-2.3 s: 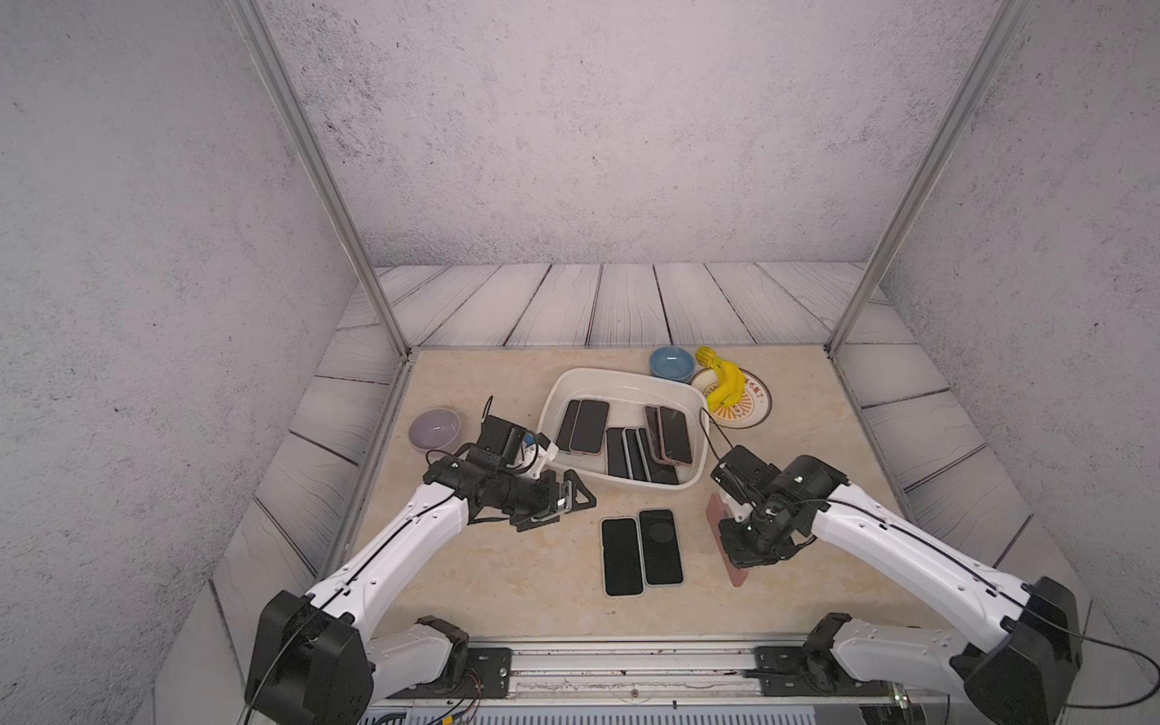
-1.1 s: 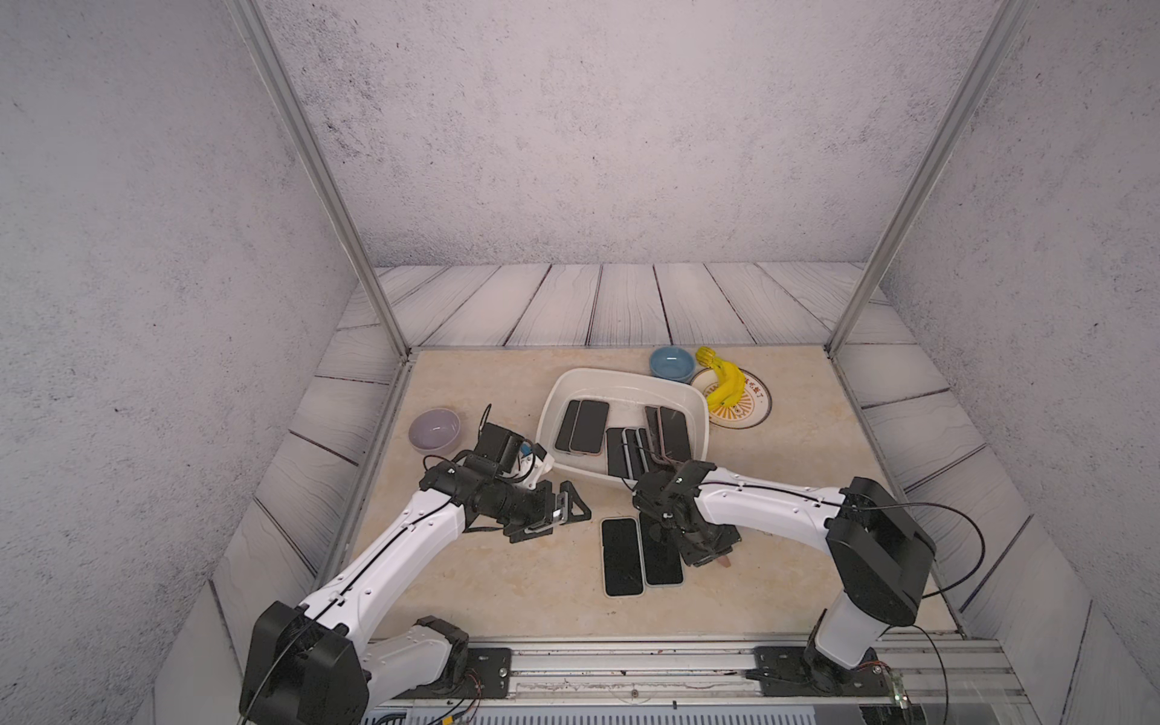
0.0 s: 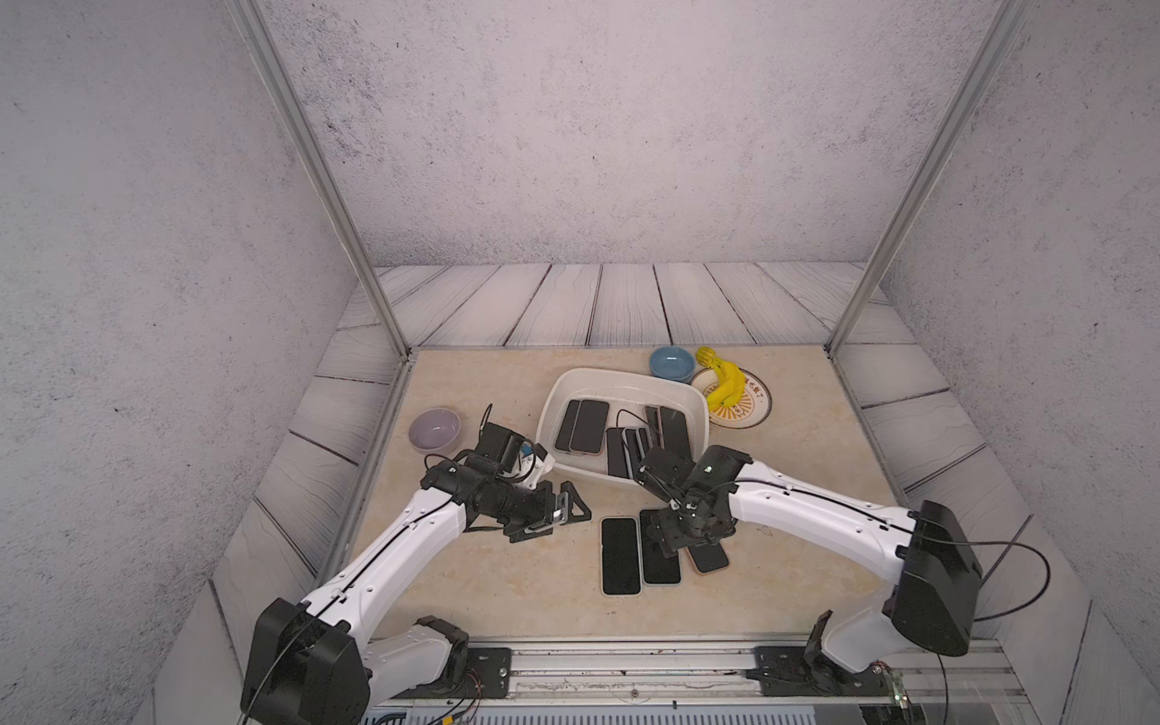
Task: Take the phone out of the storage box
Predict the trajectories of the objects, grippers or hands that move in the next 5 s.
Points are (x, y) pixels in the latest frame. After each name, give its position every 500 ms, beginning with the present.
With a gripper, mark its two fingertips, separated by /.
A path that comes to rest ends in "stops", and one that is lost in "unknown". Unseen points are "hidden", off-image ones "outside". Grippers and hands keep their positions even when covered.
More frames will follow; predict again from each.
robot's left gripper: (552, 530)/(590, 516) (552, 526)/(590, 511) (546, 532)/(585, 518) (546, 530)/(585, 517) (555, 504)/(593, 490) (559, 495)/(597, 481) stops
robot's right gripper: (669, 543)/(708, 530) (638, 546)/(673, 544) (648, 532)/(682, 532) (652, 513)/(685, 514) (666, 449)/(700, 451) (656, 440)/(683, 438) (660, 447)/(685, 442) (664, 445)/(686, 437) (679, 437)/(699, 430) (703, 440)/(724, 437) (689, 439)/(711, 438)

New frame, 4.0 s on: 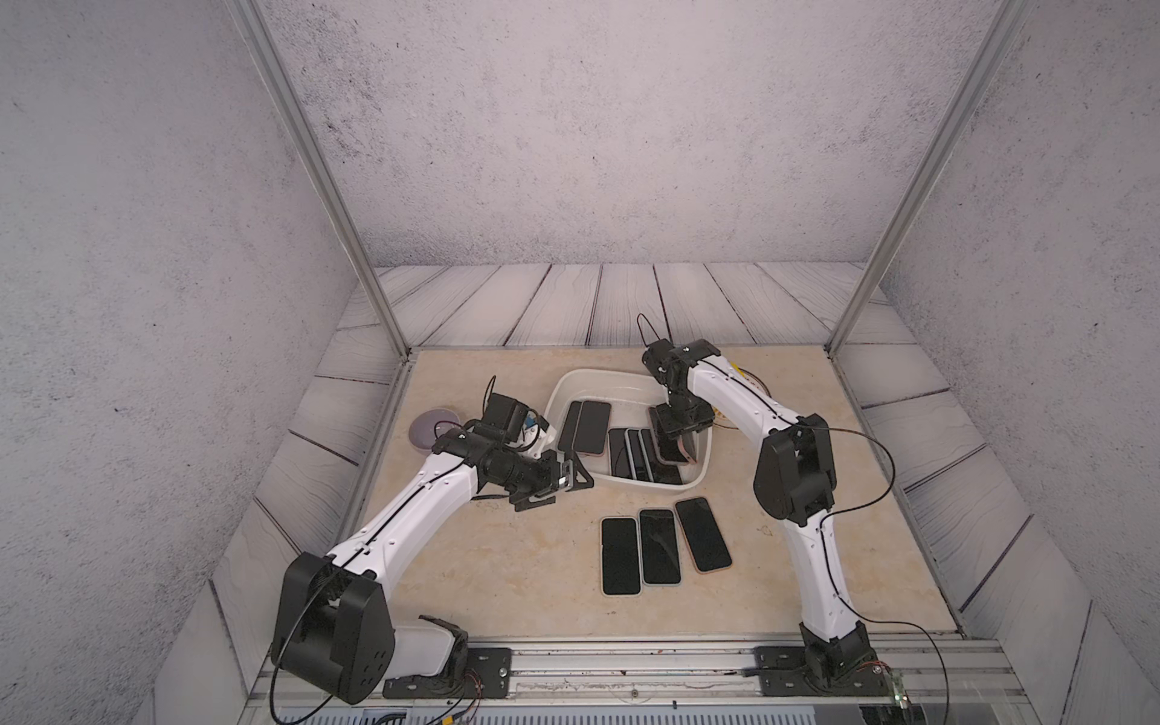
robot's right gripper: (679, 437)/(699, 430) (703, 440)/(724, 437) (689, 439)/(711, 438) (659, 425)/(685, 426) (655, 435)/(682, 433) (655, 441)/(695, 431) (656, 445)/(694, 438) (653, 426)/(692, 428) (645, 433)/(682, 435) (631, 433)/(664, 439) (652, 427)/(692, 429)

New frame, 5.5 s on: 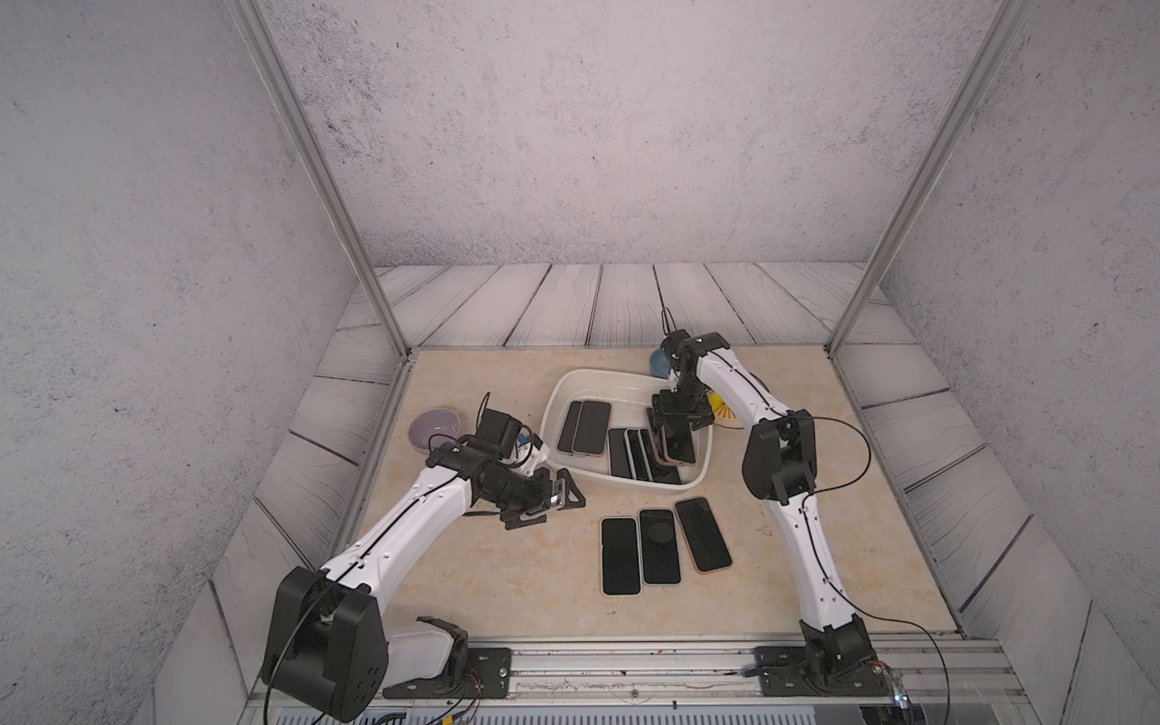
pink phone: (678, 435) (680, 435) (695, 441) (705, 444) (708, 444) (715, 442) (714, 440) (733, 460) (758, 516) stops
pink phone: (665, 435) (665, 435) (682, 439) stops
robot's left gripper: (546, 518)/(584, 503) (544, 519)/(583, 504) (552, 510)/(589, 492) (601, 477)/(638, 469) (614, 469)/(650, 463) (617, 474)/(654, 469) (609, 481)/(646, 476) (568, 495)/(605, 486) (559, 512)/(596, 503) (555, 517)/(592, 508) (554, 520)/(592, 508)
robot's right gripper: (659, 428)/(694, 429) (664, 430)/(685, 429) (685, 432)/(706, 431) (693, 431)/(712, 430) (698, 431)/(715, 430) (711, 442)/(726, 440) (711, 438)/(716, 437) (760, 443)/(766, 443) (759, 517)/(765, 515) (757, 519)/(762, 518) (743, 518)/(774, 503)

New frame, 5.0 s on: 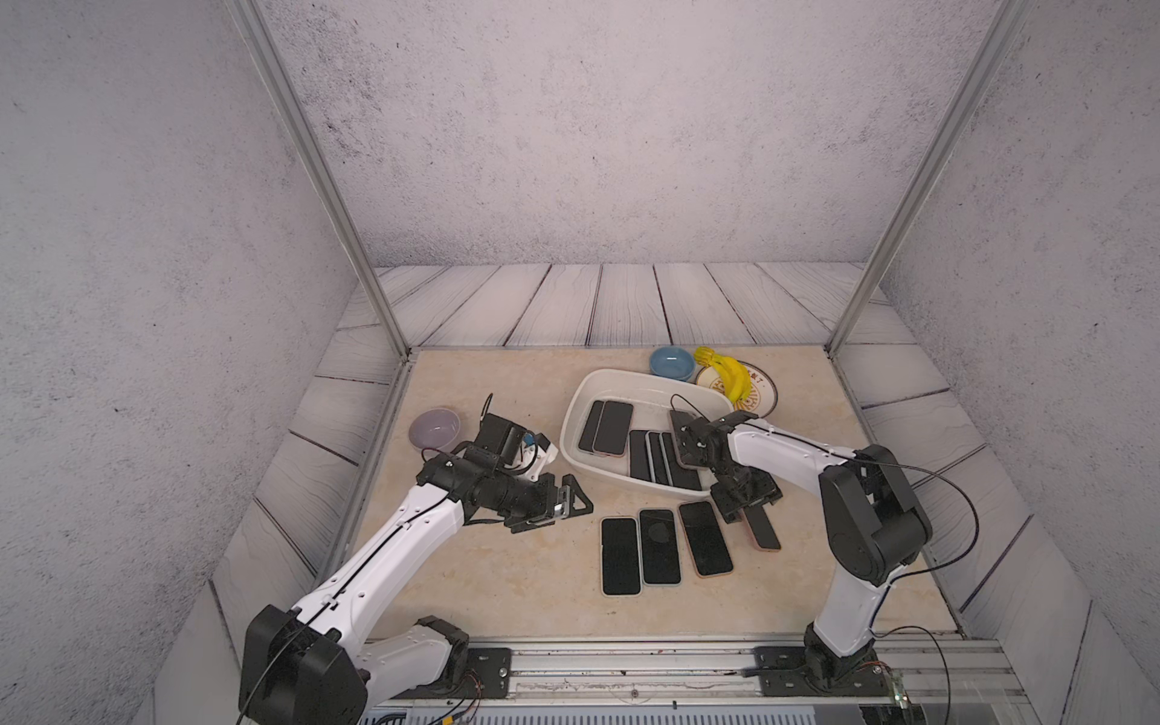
pink phone: (689, 439) (689, 439) (689, 439) (689, 439) (693, 440) (699, 440) (711, 447) (713, 442) (699, 414) (633, 424) (609, 425)
robot's left gripper: (554, 520)/(592, 508) (552, 518)/(590, 506) (555, 510)/(592, 499) (553, 514)/(592, 502) (553, 514)/(592, 504) (553, 512)/(593, 501) (557, 505)/(595, 493) (559, 504)/(597, 491) (568, 492)/(602, 476) (598, 460)/(616, 443) (606, 453)/(610, 448)
robot's right gripper: (743, 518)/(774, 503) (733, 517)/(776, 502) (670, 439)/(715, 436) (665, 425)/(707, 424) (666, 424)/(701, 423) (683, 417)/(696, 416) (703, 427)/(717, 426) (707, 433)/(712, 432) (694, 388)/(698, 390) (627, 404)/(630, 407) (604, 403)/(606, 406)

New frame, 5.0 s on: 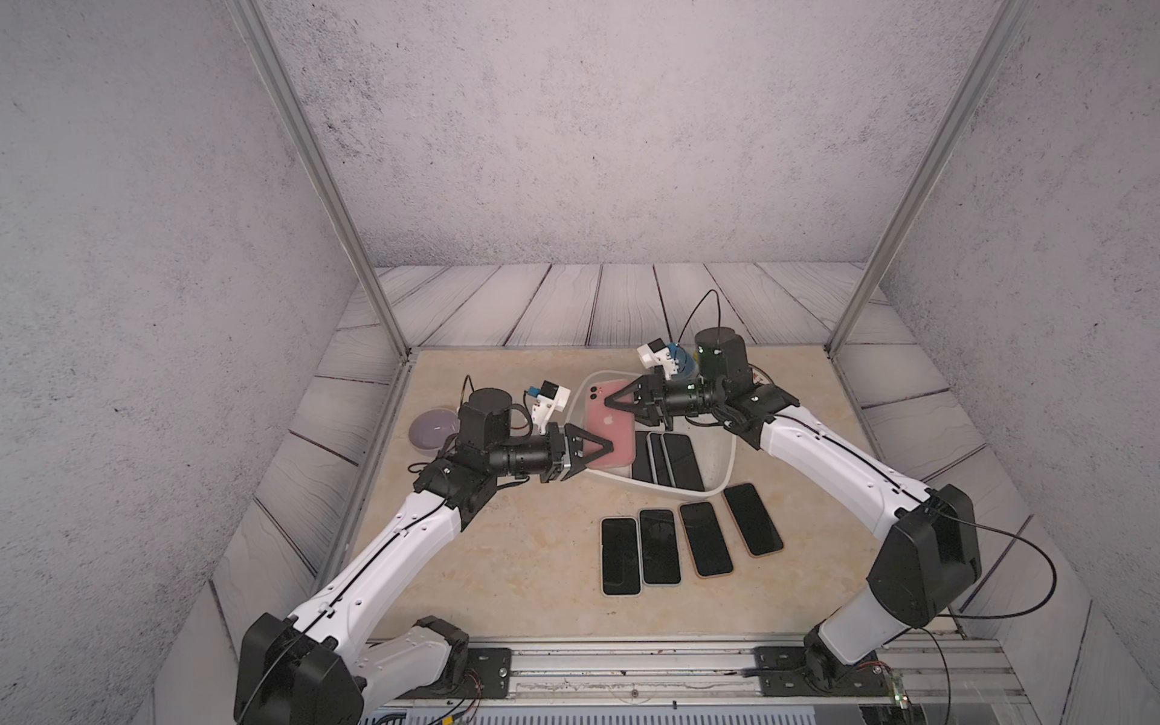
pink phone: (609, 424) (590, 451) (525, 518) (514, 536) (538, 534) (556, 533) (561, 534) (573, 538) stops
robot's left gripper: (606, 453)/(612, 446) (592, 477)/(595, 475) (505, 549)/(512, 548) (501, 552)/(508, 555) (523, 554)/(529, 556) (545, 551)/(551, 553) (550, 553)/(555, 555) (571, 562)/(588, 568) (577, 567)/(605, 577) (558, 558)/(588, 563) (571, 540)/(603, 544)
robot's right gripper: (605, 403)/(607, 406) (604, 412)/(618, 431) (666, 421)/(701, 437) (691, 452)/(730, 458) (708, 458)/(751, 461) (718, 457)/(764, 459) stops

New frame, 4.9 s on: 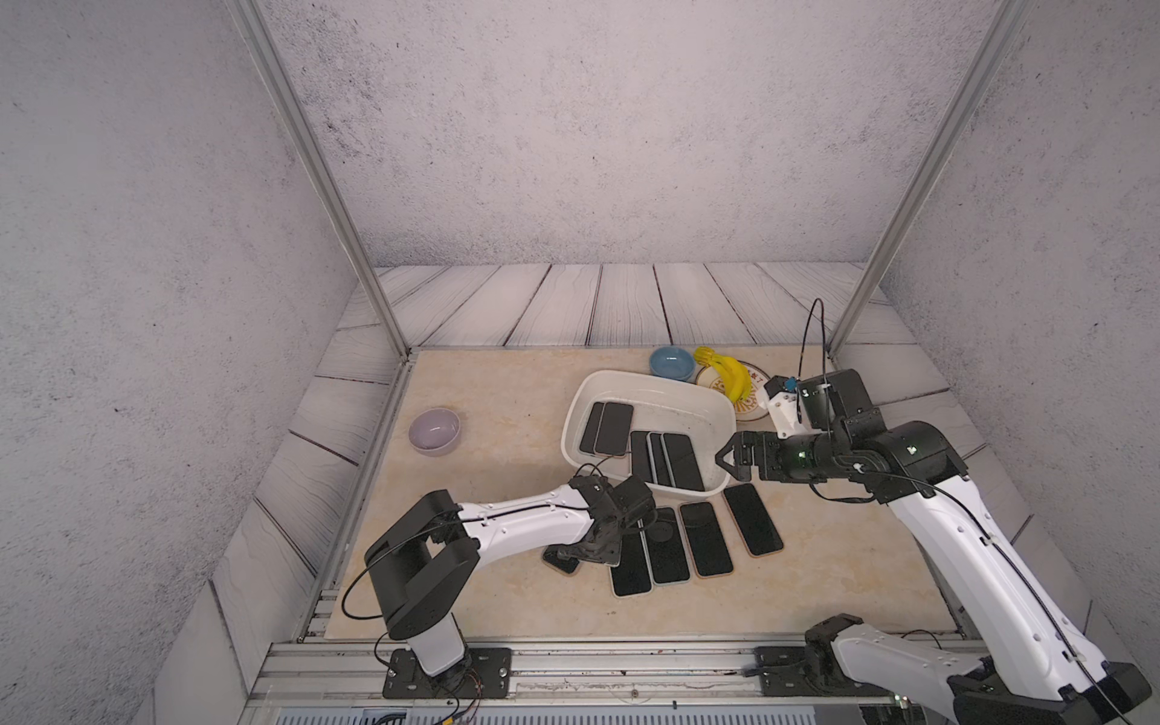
robot's left gripper: (573, 547)/(604, 552) (552, 534)/(584, 537) (511, 546)/(543, 544) (519, 556)/(550, 555) (517, 567)/(552, 564) (593, 552)/(625, 551) (613, 551)/(644, 552) (603, 551)/(635, 552) (608, 531)/(640, 531) (599, 525)/(630, 526) (587, 491)/(622, 489)
robot's right gripper: (717, 458)/(764, 462) (712, 451)/(757, 458) (708, 452)/(752, 459) (702, 450)/(745, 459) (695, 447)/(737, 456) (692, 446)/(733, 455) (693, 447)/(733, 456) (692, 447)/(733, 456) (693, 448)/(734, 457) (691, 445)/(732, 453) (685, 442)/(725, 452)

